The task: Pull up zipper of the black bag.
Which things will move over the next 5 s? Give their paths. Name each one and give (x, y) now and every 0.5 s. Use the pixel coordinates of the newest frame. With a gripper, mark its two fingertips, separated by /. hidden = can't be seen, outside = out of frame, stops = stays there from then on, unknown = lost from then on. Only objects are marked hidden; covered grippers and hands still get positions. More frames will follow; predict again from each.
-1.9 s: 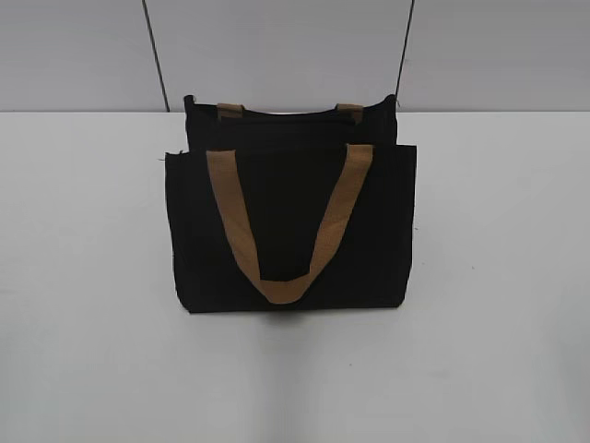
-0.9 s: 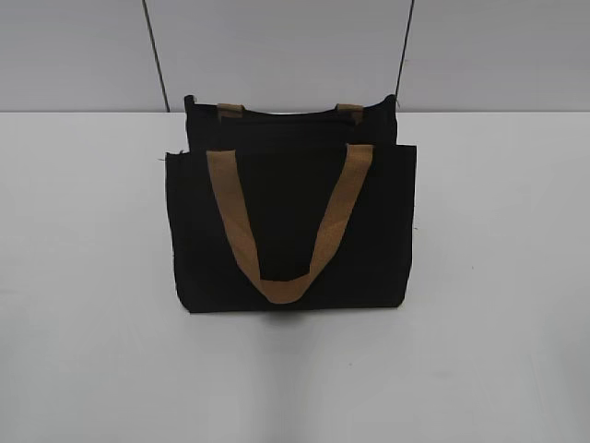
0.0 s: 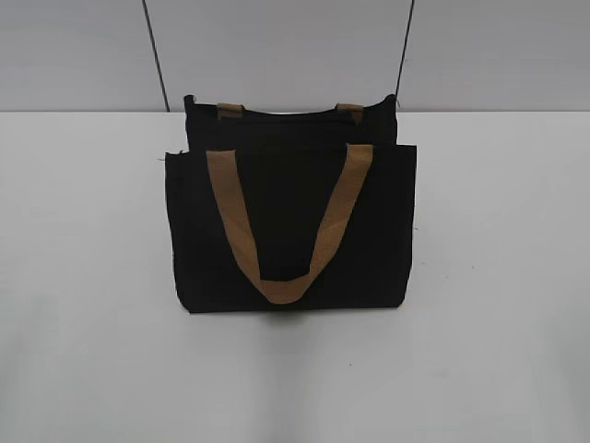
robot's left gripper: outside outside outside/(16, 116) (138, 188)/(163, 219) (175, 194)/(193, 224) (187, 203)/(204, 234) (195, 204)/(205, 223) (197, 206)/(204, 219) (207, 215)/(208, 216) (176, 180)/(176, 180) (143, 89)/(143, 90)

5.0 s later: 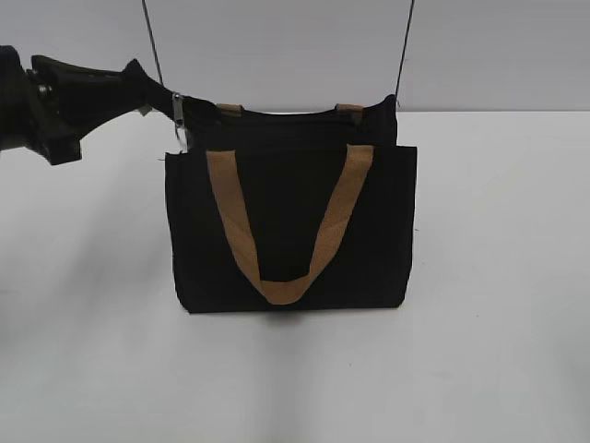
robot's left gripper: (143, 89)/(143, 90) (141, 86)/(142, 86) (141, 83)/(142, 84) (140, 80)/(141, 80) (140, 79)/(141, 80) (140, 79)/(141, 80) (140, 79)/(141, 79) (140, 79)/(141, 79) (140, 78)/(141, 79) (140, 78)/(141, 79) (135, 68)/(136, 69)
robot's right gripper: outside outside outside outside (482, 110)/(515, 89) (216, 146)/(246, 121) (172, 160)/(201, 133) (166, 155)/(188, 135) (170, 148)/(187, 134) (181, 136)/(181, 136) (228, 126)/(228, 126)

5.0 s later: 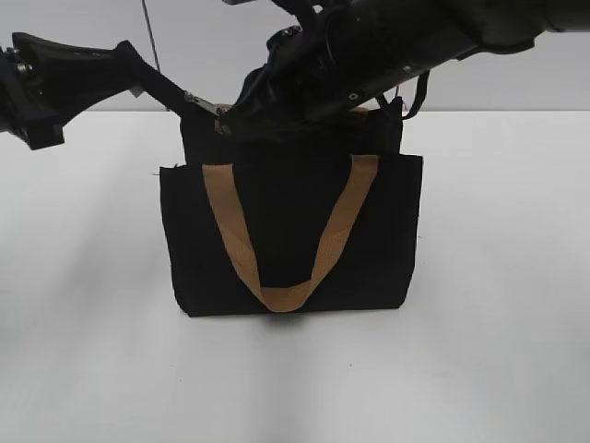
black tote bag with brown handles: (290, 211) (292, 212) (283, 213) (282, 212) (281, 215) (280, 219) stops
robot's left gripper: (133, 66)/(133, 67) (117, 58)/(118, 59) (109, 57)/(110, 58) (108, 56)/(109, 57) (109, 55)/(110, 56) (98, 48)/(114, 60) (38, 75)/(86, 92) outside/(17, 115) outside outside/(20, 184) outside
robot's right gripper: (232, 126)/(232, 126) (291, 119)/(291, 119) (362, 113)/(362, 113) (378, 114)/(378, 114) (363, 119)/(389, 113) (357, 102)/(404, 92) (359, 100)/(407, 90) (360, 109)/(407, 99) (369, 110)/(417, 99) (518, 126)/(577, 123) outside

